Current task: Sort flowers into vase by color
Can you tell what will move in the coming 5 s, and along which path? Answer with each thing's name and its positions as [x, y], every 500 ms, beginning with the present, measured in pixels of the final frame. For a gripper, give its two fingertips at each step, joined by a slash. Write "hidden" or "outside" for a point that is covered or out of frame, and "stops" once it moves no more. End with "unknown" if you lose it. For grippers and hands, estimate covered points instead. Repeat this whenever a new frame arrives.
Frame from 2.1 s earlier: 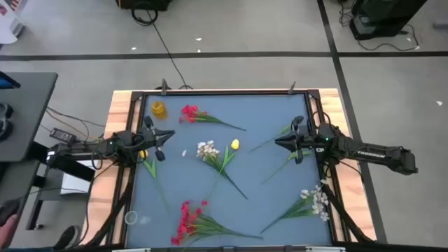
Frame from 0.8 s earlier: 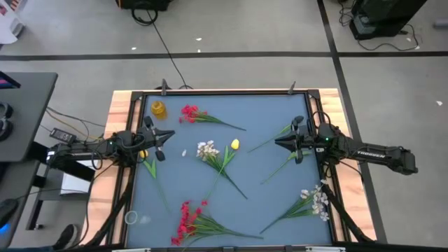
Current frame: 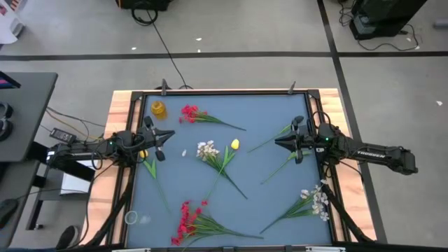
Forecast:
robot's left gripper: [175, 132]/[175, 133] [174, 131]/[175, 133] [174, 131]/[175, 132] [174, 129]/[175, 130] [178, 133]/[179, 135] [177, 132]/[179, 134] [176, 137]/[181, 141] [177, 137]/[182, 141] [181, 139]/[186, 142] [189, 130]/[192, 134] [187, 124]/[190, 129]
robot's right gripper: [275, 142]/[275, 140] [277, 132]/[277, 130] [293, 107]/[293, 106] [282, 112]/[282, 112] [269, 118]/[271, 118] [271, 122]/[275, 123] [269, 144]/[275, 145] [278, 154]/[284, 154] [284, 158]/[290, 158] [288, 159]/[293, 160] [291, 161]/[297, 162]

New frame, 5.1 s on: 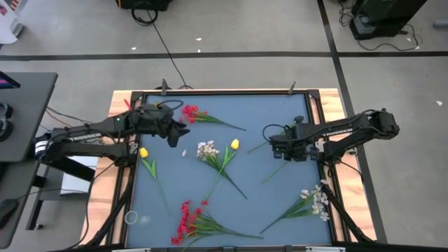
black tulip: [288, 158] [288, 158] [290, 158] [290, 154] [284, 148] [266, 138] [240, 126] [229, 130] [218, 134] [207, 124] [203, 120]
black tulip: [278, 134] [278, 134] [278, 134] [278, 134] [275, 131] [271, 128] stops
robot's left gripper: [186, 126]/[189, 131] [185, 126]/[189, 131] [184, 123]/[188, 128] [185, 123]/[188, 128] [185, 125]/[189, 130] [189, 126]/[192, 131] [189, 126]/[191, 132] [187, 127]/[188, 135] [185, 129]/[185, 138] [194, 125]/[194, 133] [200, 123]/[200, 130]
robot's right gripper: [290, 161]/[296, 162] [294, 165]/[299, 167] [288, 159]/[293, 161] [290, 158]/[292, 159] [285, 152]/[286, 152] [262, 144]/[263, 144] [238, 133]/[238, 133] [230, 136]/[230, 135] [214, 137]/[214, 136] [202, 126]/[202, 125] [200, 124]/[201, 123]

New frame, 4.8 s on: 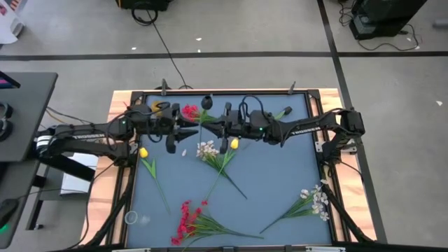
black tulip: [203, 120] [203, 119] [200, 118] [182, 137] [164, 156] [146, 175] [128, 184] [112, 192] [102, 197] [104, 201] [105, 207]
robot's left gripper: [199, 124]/[198, 131] [204, 124]/[204, 129] [199, 127]/[199, 128] [187, 126]/[187, 126] [179, 158]/[179, 158] [157, 183]/[157, 183] [136, 194]/[136, 194] [122, 203]/[122, 203] [115, 207]/[115, 207] [117, 208]/[117, 208] [110, 212]/[110, 212]
robot's right gripper: [201, 124]/[201, 124] [200, 124]/[200, 124] [203, 118]/[204, 112] [216, 121]/[218, 114] [218, 130]/[219, 125] [211, 142]/[214, 138] [212, 150]/[215, 146] stops

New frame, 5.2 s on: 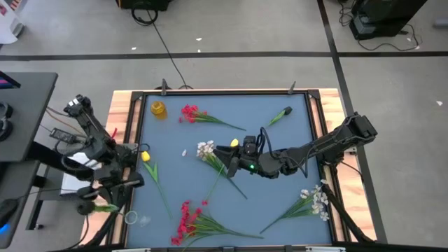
black tulip: [105, 209] [119, 213] [120, 211] [121, 209] [123, 207] [123, 205] [122, 203] [122, 201] [125, 196] [130, 195] [129, 203]
robot's left gripper: [115, 215]/[115, 215] [123, 215]/[123, 215] [121, 216]/[121, 217] [123, 216]/[121, 216] [125, 215]/[124, 215] [127, 213]/[120, 216] [125, 214]/[116, 217] [125, 205]/[116, 209] [129, 194]/[120, 199] [138, 173]/[123, 183] [143, 161]/[130, 171]
robot's right gripper: [213, 150]/[216, 146] [212, 148]/[215, 145] [211, 148]/[215, 145] [210, 147]/[213, 144] [210, 147]/[213, 144] [210, 148]/[213, 145] [210, 149]/[213, 146] [210, 150]/[213, 146] [209, 150]/[213, 146] [208, 147]/[212, 142] [209, 141]/[213, 136]

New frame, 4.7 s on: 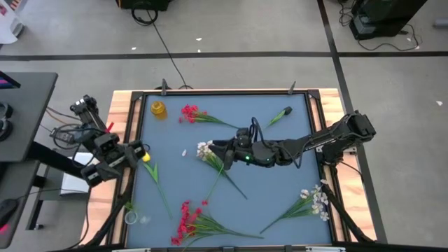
small red flower bunch: [204, 118] [204, 118] [204, 118] [204, 118] [204, 118] [204, 118] [204, 118] [204, 118] [204, 118] [201, 113] [184, 103]
robot's left gripper: [137, 168]/[122, 178] [144, 154]/[132, 164] [150, 135]/[144, 143] [157, 142]/[153, 149] [167, 158]/[164, 165] [177, 150]/[176, 155] [191, 141]/[191, 146] [184, 145]/[187, 151] [179, 145]/[183, 151] stops
robot's right gripper: [209, 145]/[213, 141] [209, 139]/[213, 135] [212, 138]/[217, 135] [212, 129]/[217, 127] [203, 136]/[210, 133] [216, 131]/[222, 127] [216, 123]/[221, 116] [221, 125]/[226, 118] [225, 130]/[229, 125] [222, 130]/[223, 130] [198, 130]/[198, 130]

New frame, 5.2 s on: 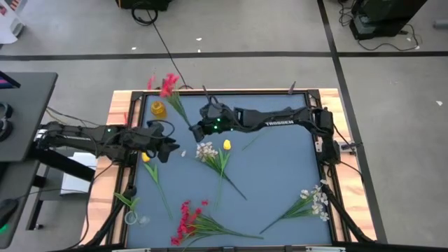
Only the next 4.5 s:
small red flower bunch: [174, 99] [165, 108] [160, 123] [158, 135] [156, 144] [158, 143] [165, 143] [161, 144] [125, 146] [125, 150]
robot's left gripper: [176, 141]/[179, 146] [178, 131]/[180, 138] [176, 130]/[176, 134] [170, 150]/[170, 151] [166, 155]/[166, 156] [168, 155]/[168, 155] [178, 155]/[178, 156] [170, 157]/[170, 158] [127, 169]/[126, 169] [121, 172]/[120, 172]
robot's right gripper: [189, 128]/[189, 128] [184, 139]/[184, 139] [185, 147]/[186, 146] [183, 150]/[188, 144] [186, 147]/[193, 143] [178, 155]/[182, 149] [180, 160]/[184, 153] [183, 160]/[185, 158] [183, 161]/[186, 158] [186, 167]/[188, 164]

